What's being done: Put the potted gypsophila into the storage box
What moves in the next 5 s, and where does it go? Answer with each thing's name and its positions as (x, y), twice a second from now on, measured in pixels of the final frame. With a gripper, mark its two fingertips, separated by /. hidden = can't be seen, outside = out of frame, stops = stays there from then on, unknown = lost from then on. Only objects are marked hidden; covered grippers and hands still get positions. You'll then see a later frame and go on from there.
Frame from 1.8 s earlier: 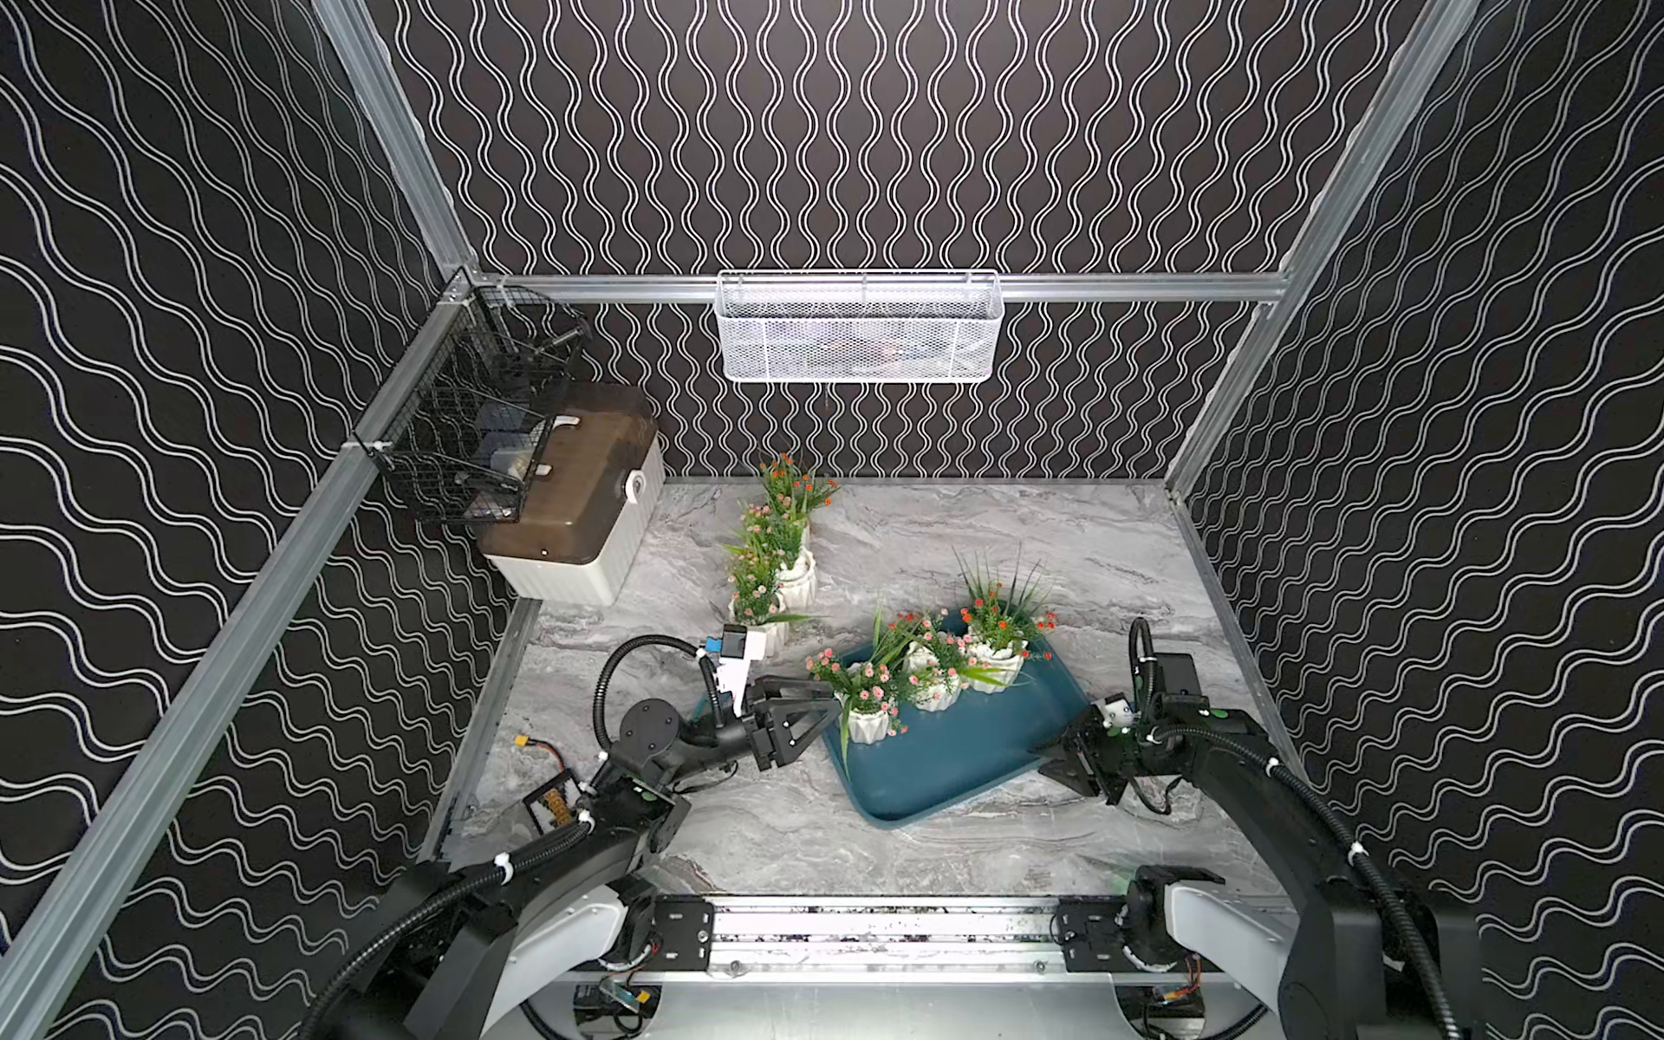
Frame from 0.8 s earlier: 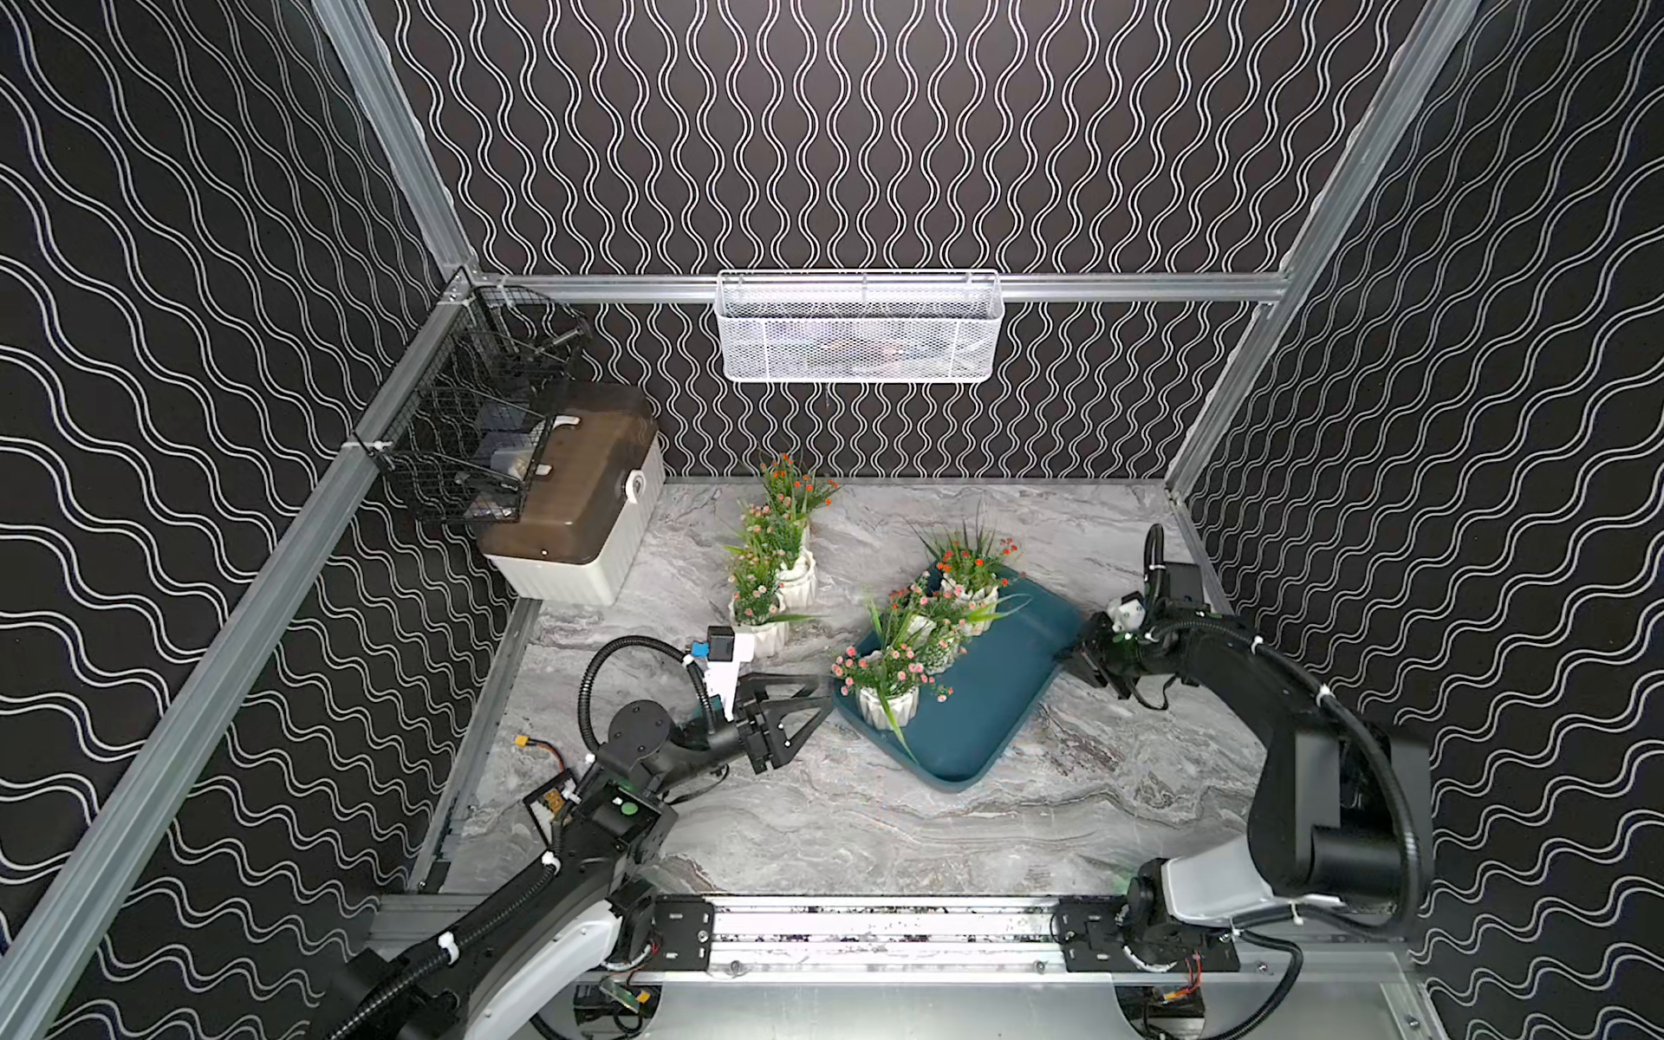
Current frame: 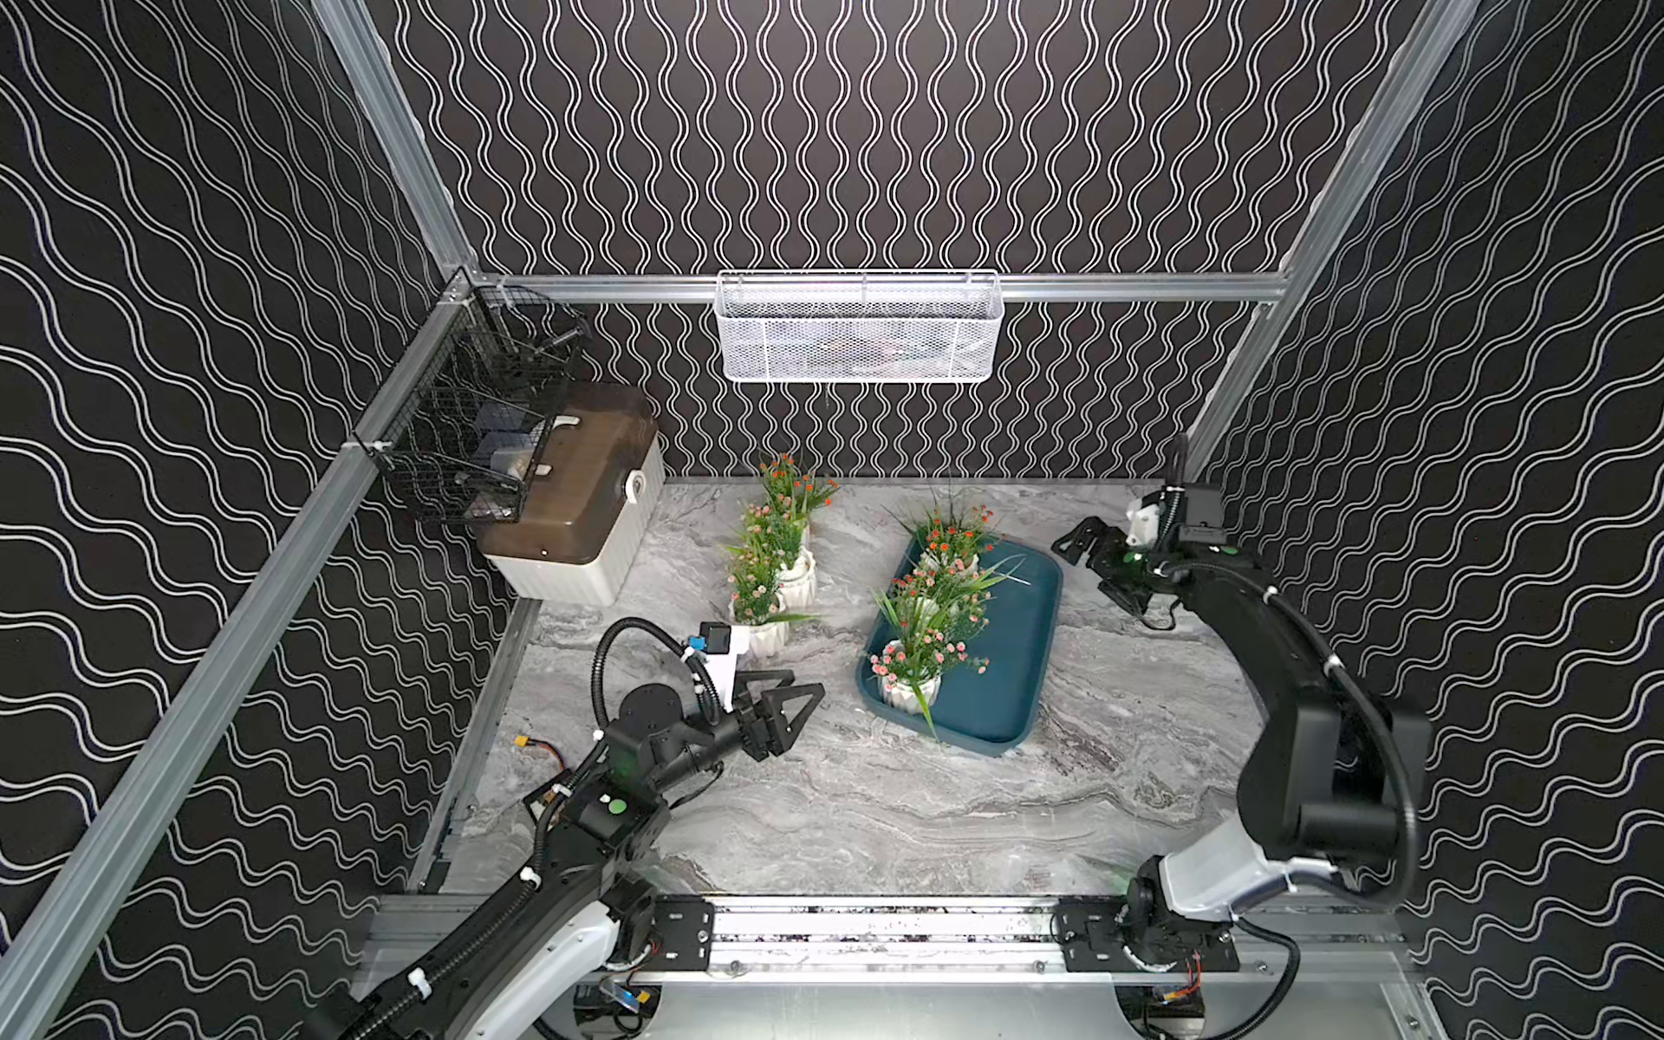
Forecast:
pink flowers in white pot: (757, 608) (757, 608) (757, 608) (758, 605) (766, 591) (773, 582) (775, 579) (779, 578) (800, 609) (819, 666) (819, 666)
robot's left gripper: (794, 675)/(823, 690) (719, 675)/(780, 673) (716, 672)/(779, 674) (734, 637)/(797, 642) (739, 628)/(801, 632) (741, 623)/(799, 627) (736, 611)/(796, 615) (745, 608)/(792, 611) (760, 581)/(804, 587) (745, 594)/(805, 599) (682, 628)/(741, 609)
robot's right gripper: (1053, 547)/(1098, 584) (1008, 589)/(1061, 594) (988, 597)/(1032, 594) (988, 605)/(1033, 600) (988, 607)/(1032, 602) (988, 609)/(1031, 603) (986, 613)/(1030, 606) (986, 614)/(1029, 608) (985, 614)/(1029, 609) (985, 610)/(1030, 609) (936, 647)/(971, 622)

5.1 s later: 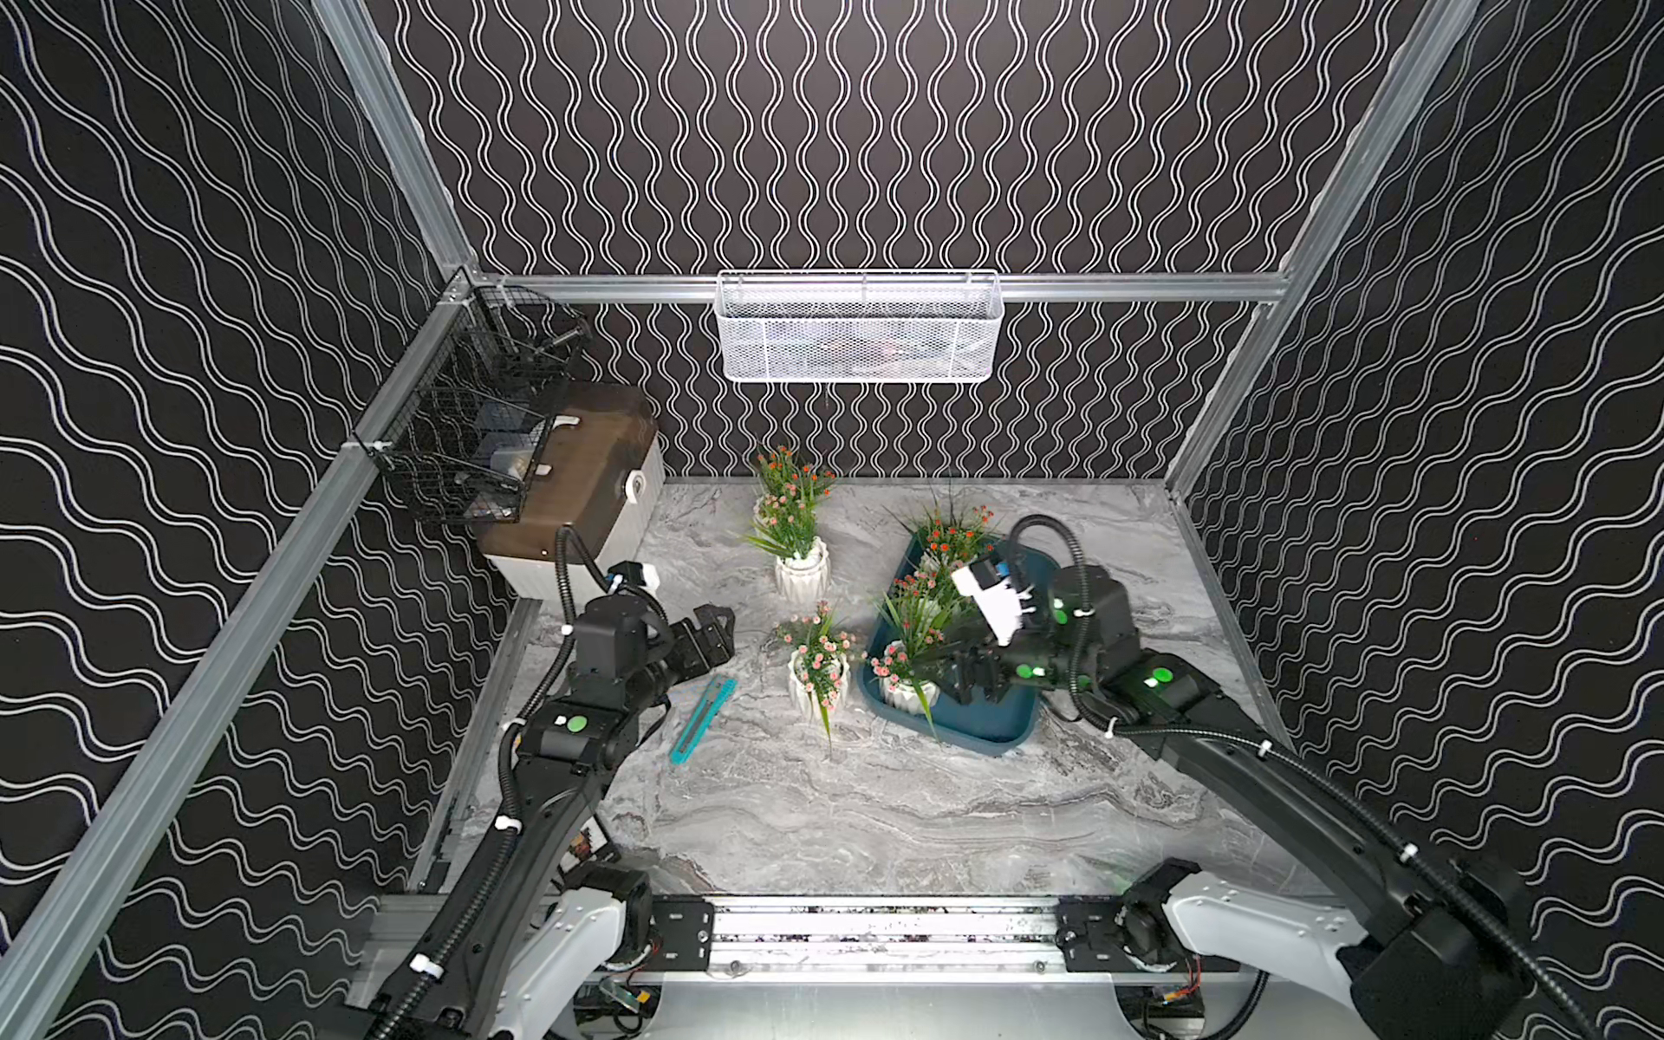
pink flowers in white pot: (819, 666) (819, 666) (819, 666) (819, 666) (819, 666) (818, 663) (812, 646) (809, 592) (857, 564) (937, 558) (1018, 553)
robot's left gripper: (679, 635)/(732, 614) (697, 651)/(741, 628) (707, 646)/(752, 628) (706, 650)/(753, 634) (707, 652)/(754, 636) (711, 653)/(756, 638) (711, 654)/(756, 639) (717, 652)/(759, 639) (743, 640)/(775, 635) (783, 639)/(810, 643) (808, 637)/(834, 641)
robot's right gripper: (910, 664)/(942, 632) (832, 765)/(863, 714) (805, 713)/(857, 673) (793, 699)/(848, 663) (791, 691)/(841, 659) (792, 682)/(836, 656) (787, 669)/(834, 641) (784, 616)/(834, 587) (855, 550)/(911, 529) (975, 538)/(1035, 530) (1030, 554)/(1091, 555)

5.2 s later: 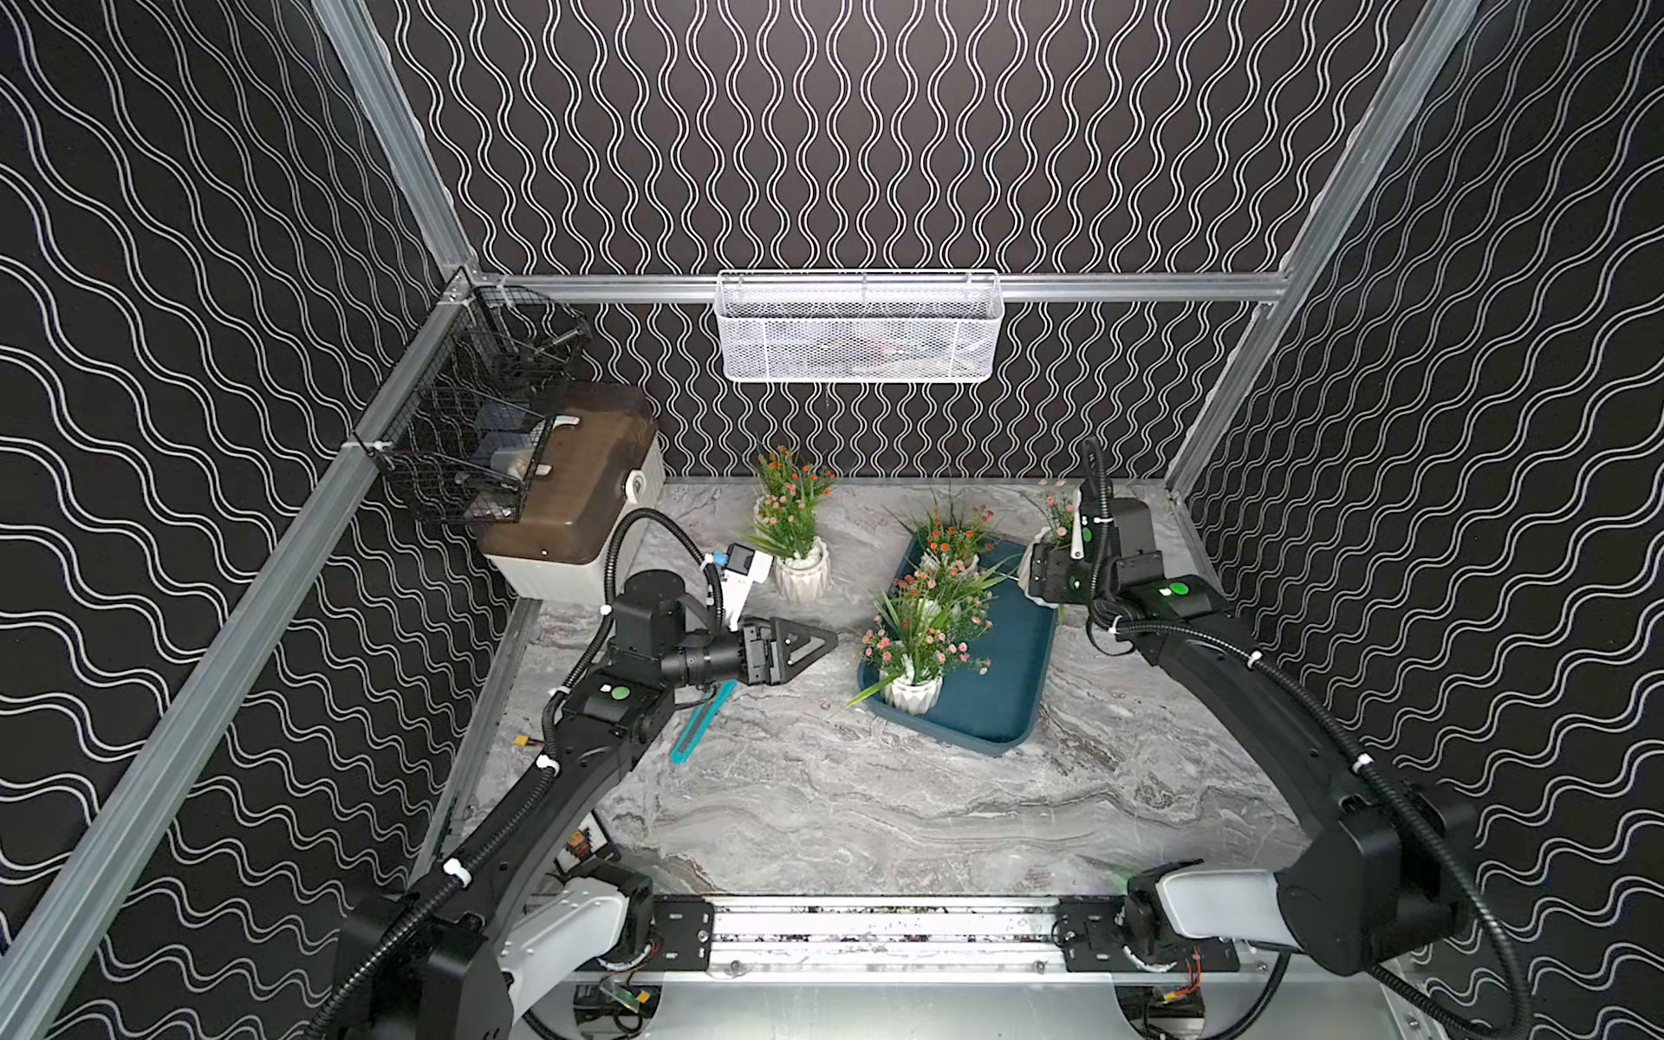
pink flowers in white pot: (1050, 551) (1029, 569) (1016, 576) stops
robot's left gripper: (810, 636)/(836, 640) (809, 646)/(837, 648) (807, 647)/(836, 649) (806, 647)/(835, 648) (806, 648)/(836, 649) (807, 650)/(836, 650) (806, 650)/(836, 649) (798, 646)/(828, 644) (773, 643)/(805, 633) (744, 642)/(778, 624) (738, 646)/(770, 625)
robot's right gripper: (1033, 560)/(1091, 563) (1007, 569)/(1061, 571) (1000, 574)/(1051, 577) (997, 583)/(1048, 586) (992, 589)/(1042, 592) (986, 586)/(1045, 589) (1005, 561)/(1070, 567) (963, 559)/(1021, 551) (813, 599)/(867, 573) (786, 584)/(842, 563) (780, 576)/(833, 556)

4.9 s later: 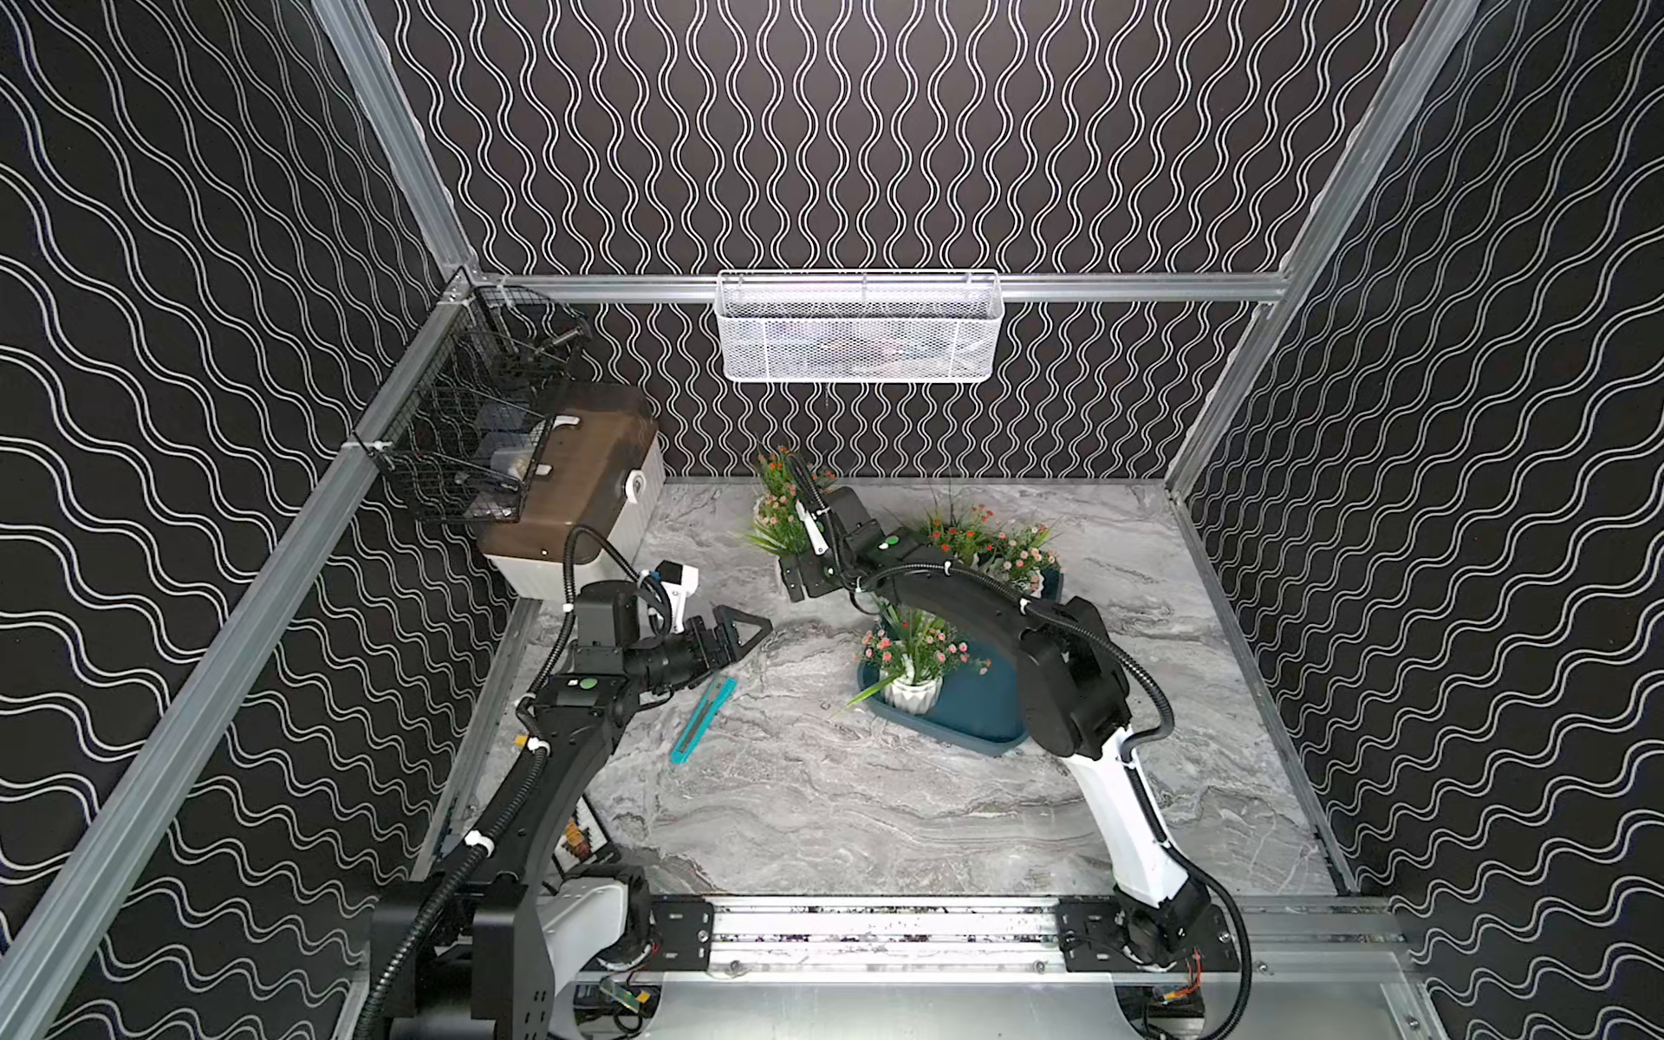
pink flowers in white pot: (796, 549) (796, 549) (795, 548) (794, 546) (798, 542) (808, 522) (829, 502) (862, 499) (920, 512) (979, 530) (1006, 553)
robot's left gripper: (737, 646)/(770, 625) (738, 645)/(768, 623) (738, 646)/(767, 624) (738, 643)/(767, 622) (738, 643)/(765, 621) (737, 642)/(765, 621) (742, 639)/(766, 619) (751, 620)/(766, 604) (761, 614)/(774, 605) (787, 624)/(806, 624) (792, 632)/(812, 632)
robot's right gripper: (783, 577)/(836, 557) (775, 580)/(826, 559) (773, 572)/(824, 551) (775, 566)/(817, 549) (786, 565)/(829, 547) (796, 543)/(843, 523) (815, 522)/(865, 501) (853, 527)/(905, 506) (908, 538)/(965, 519) (973, 556)/(1032, 544) (994, 576)/(1053, 568)

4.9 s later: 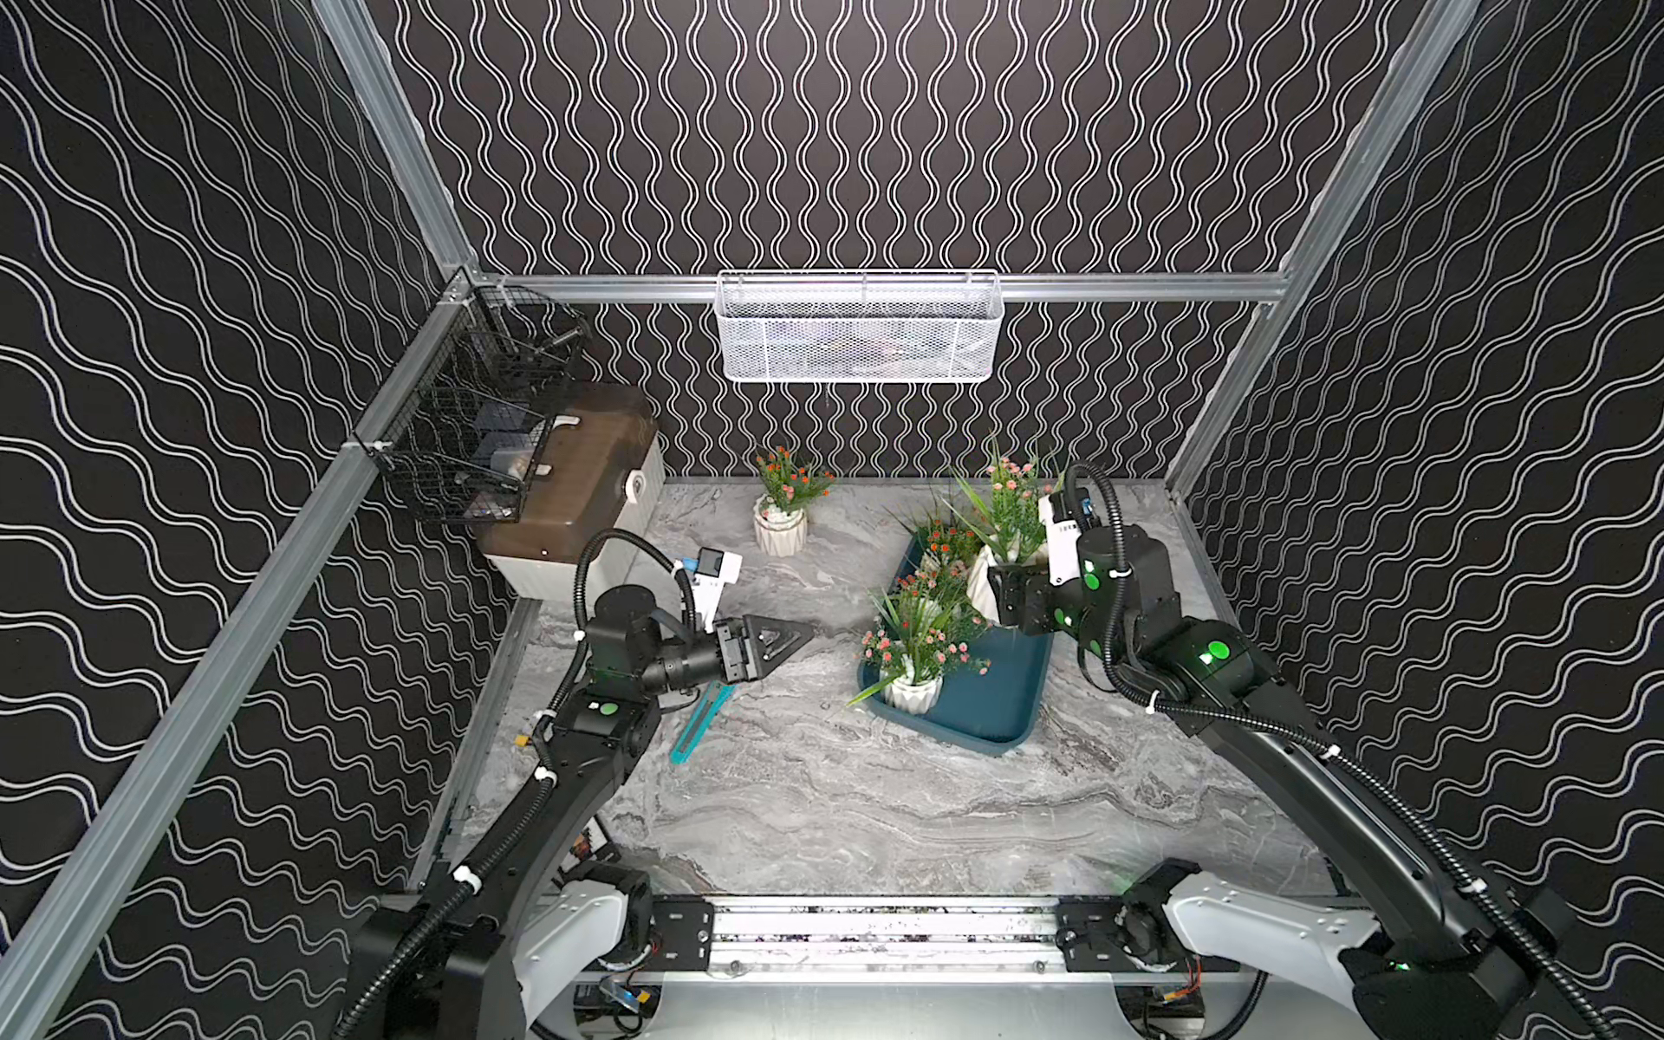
pink flowers in white pot: (1004, 549) (1017, 572) (1014, 596) (1012, 605) (1003, 612) (992, 618) stops
robot's left gripper: (792, 632)/(812, 632) (793, 634)/(813, 633) (794, 635)/(814, 634) (794, 636)/(814, 634) (795, 636)/(815, 634) (795, 634)/(815, 633) (795, 633)/(815, 632) (795, 635)/(815, 633) (792, 636)/(815, 631) (779, 640)/(810, 631) (746, 644)/(780, 623)
robot's right gripper: (991, 572)/(1052, 563) (1006, 597)/(1067, 591) (1001, 615)/(1058, 611) (998, 619)/(1054, 617) (990, 626)/(1042, 624) (980, 632)/(1032, 629) (971, 632)/(1029, 627) (976, 615)/(1039, 614) (975, 595)/(1036, 593) (887, 576)/(938, 564) (818, 561)/(869, 547)

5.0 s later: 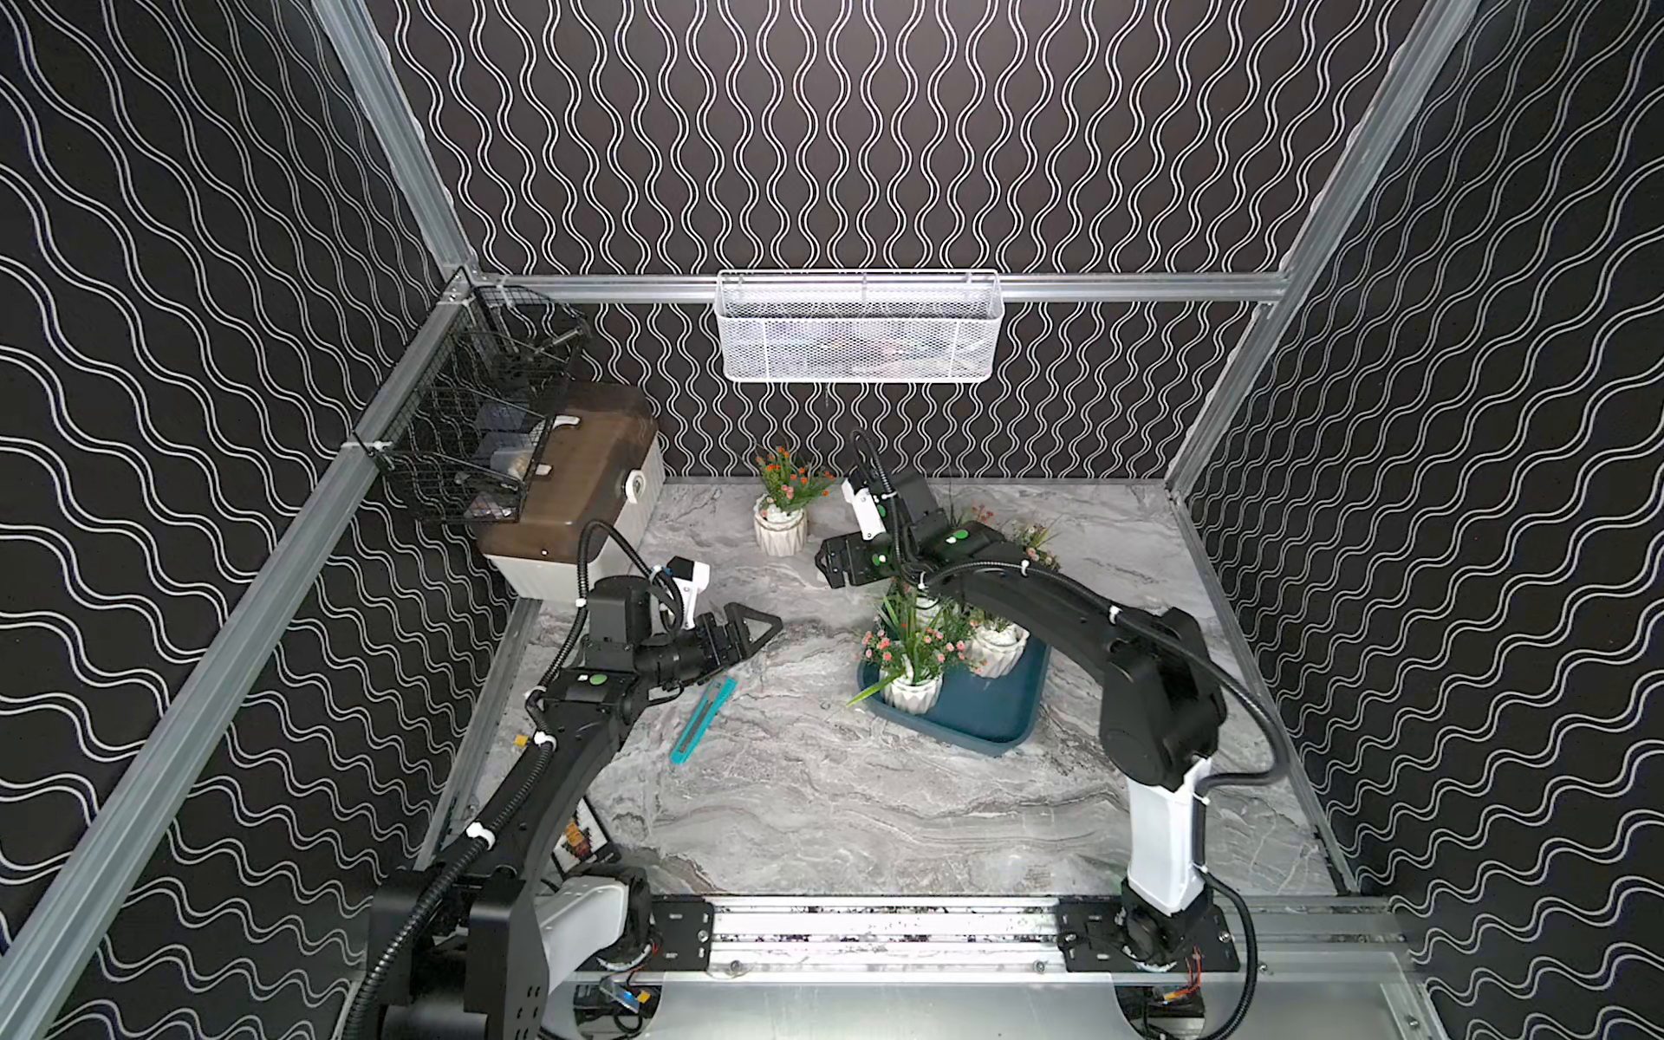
robot's left gripper: (746, 644)/(780, 623) (731, 624)/(769, 598) (736, 582)/(762, 560) (739, 545)/(762, 524) (745, 535)/(766, 515) (743, 533)/(762, 513) (744, 547)/(764, 527) (745, 557)/(765, 536) (728, 528)/(751, 505) (726, 534)/(748, 513) (730, 553)/(750, 534)

